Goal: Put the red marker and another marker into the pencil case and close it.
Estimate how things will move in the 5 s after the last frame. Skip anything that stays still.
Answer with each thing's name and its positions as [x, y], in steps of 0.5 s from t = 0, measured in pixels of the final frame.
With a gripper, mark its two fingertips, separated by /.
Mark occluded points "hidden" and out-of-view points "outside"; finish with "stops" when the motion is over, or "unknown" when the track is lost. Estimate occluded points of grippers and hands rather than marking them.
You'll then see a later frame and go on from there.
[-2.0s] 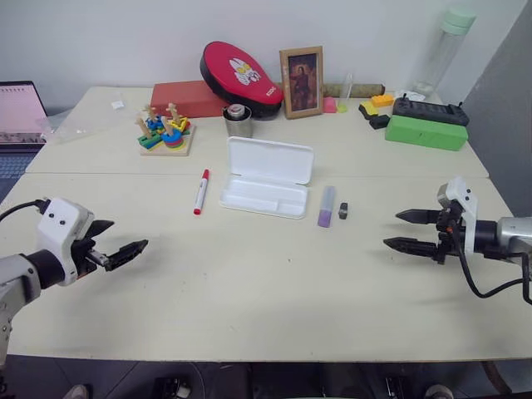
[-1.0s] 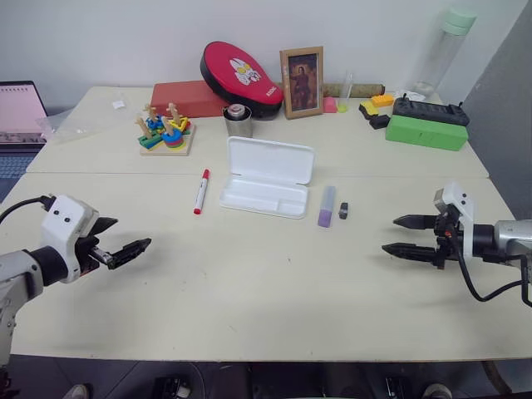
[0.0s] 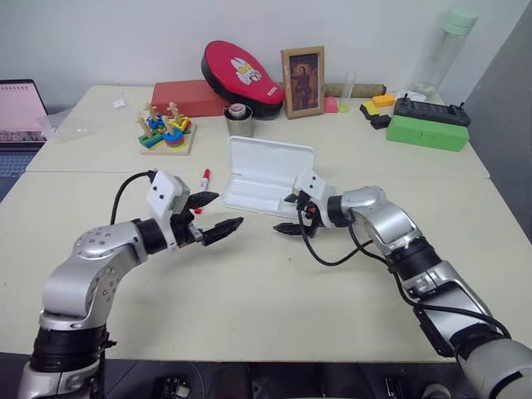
white plastic pencil case: [267, 178] [267, 178] [261, 179] [252, 223] [249, 234] stops
red and white marker: [201, 192] [201, 192] [201, 192] [201, 192] [201, 192] [201, 192] [201, 192] [201, 192] [199, 191] [199, 190] [190, 97]
left gripper: [219, 195]/[244, 219] [233, 183]/[258, 207] [232, 182]/[257, 208] [226, 203]/[250, 232] [207, 190]/[234, 213] [160, 145]/[196, 153] [163, 177]/[196, 178] [181, 197]/[203, 208] [188, 199]/[199, 205] [189, 198]/[198, 202] [175, 113]/[190, 121]
right gripper: [284, 199]/[273, 228] [282, 208]/[277, 219] [276, 216]/[273, 223] [274, 258]/[272, 263] [275, 244]/[271, 257] [278, 184]/[269, 220] [286, 131]/[267, 163] [291, 117]/[269, 149] [289, 111]/[267, 144] [288, 112]/[266, 145] [323, 122]/[311, 166]

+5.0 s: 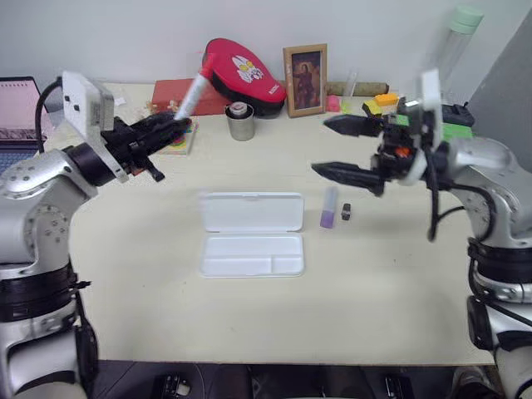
red and white marker: [190, 97] [250, 233] [257, 244] [255, 251] stops
purple translucent marker: [327, 206] [327, 206] [327, 206] [327, 206] [327, 206] [327, 206] [326, 206] [325, 205] [306, 135] [264, 214] [237, 259]
small black and grey eraser: [343, 210] hidden [343, 210] [343, 210] [343, 210] hidden hidden hidden [332, 209] stops
left gripper: [175, 113]/[190, 121] [234, 230]/[238, 240] [243, 239]/[244, 249] [252, 223]/[254, 248] [268, 174]/[286, 208] [258, 162]/[281, 194] [260, 158]/[283, 191] [260, 152]/[283, 186] [230, 169]/[253, 203] [177, 233]/[201, 265] [165, 259]/[191, 290]
right gripper: [323, 122]/[311, 166] [332, 162]/[323, 204] [333, 173]/[322, 214] [336, 175]/[320, 211] [346, 182]/[319, 203] [337, 198]/[309, 209] [333, 208]/[305, 213] [328, 209]/[313, 211] [316, 138]/[299, 147] [270, 209]/[263, 226] [240, 250]/[237, 266]

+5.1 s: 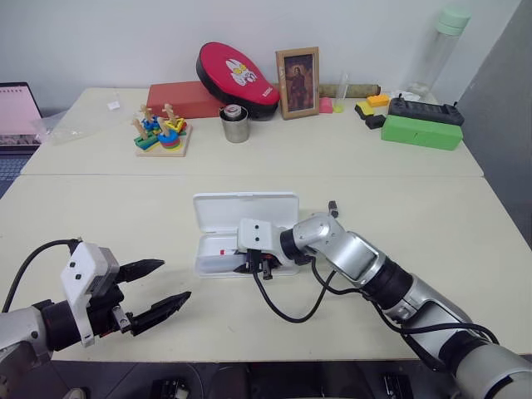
small black and grey eraser: [332, 209] [332, 209] hidden [338, 209] [336, 209] [332, 207] [317, 215] [282, 261] stops
left gripper: [165, 262]/[191, 293] [170, 253]/[197, 284] [187, 233]/[214, 266] [249, 174]/[276, 207] [255, 170]/[281, 203] [257, 173]/[281, 205] [248, 196]/[268, 233] [246, 211]/[262, 250] [247, 210]/[263, 249] [224, 206]/[246, 240] [185, 199]/[216, 228]
right gripper: [235, 254]/[233, 270] [231, 246]/[228, 267] [246, 205]/[241, 244] [336, 158]/[317, 177] [339, 184]/[325, 194] [337, 204]/[328, 207] [312, 210]/[309, 215] [277, 257]/[273, 264] [278, 246]/[274, 267] [271, 223]/[267, 247] [260, 198]/[257, 211]

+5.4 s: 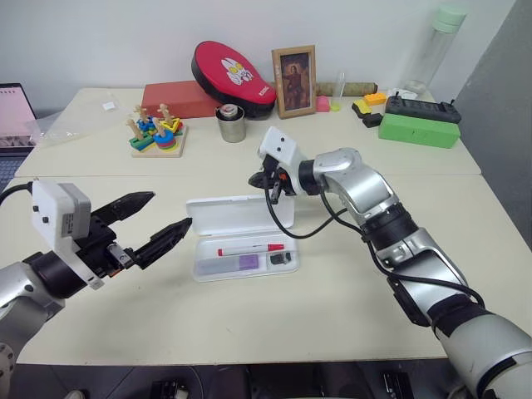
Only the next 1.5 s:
white plastic pencil case: [244, 237] [246, 245] [248, 251] [249, 255]
left gripper: [155, 194]/[192, 219] [146, 193]/[183, 215] [133, 193]/[170, 210] [118, 197]/[155, 209]
right gripper: [251, 178]/[249, 182] [269, 191]/[264, 199] [295, 190]/[287, 203] [325, 188]/[313, 207]

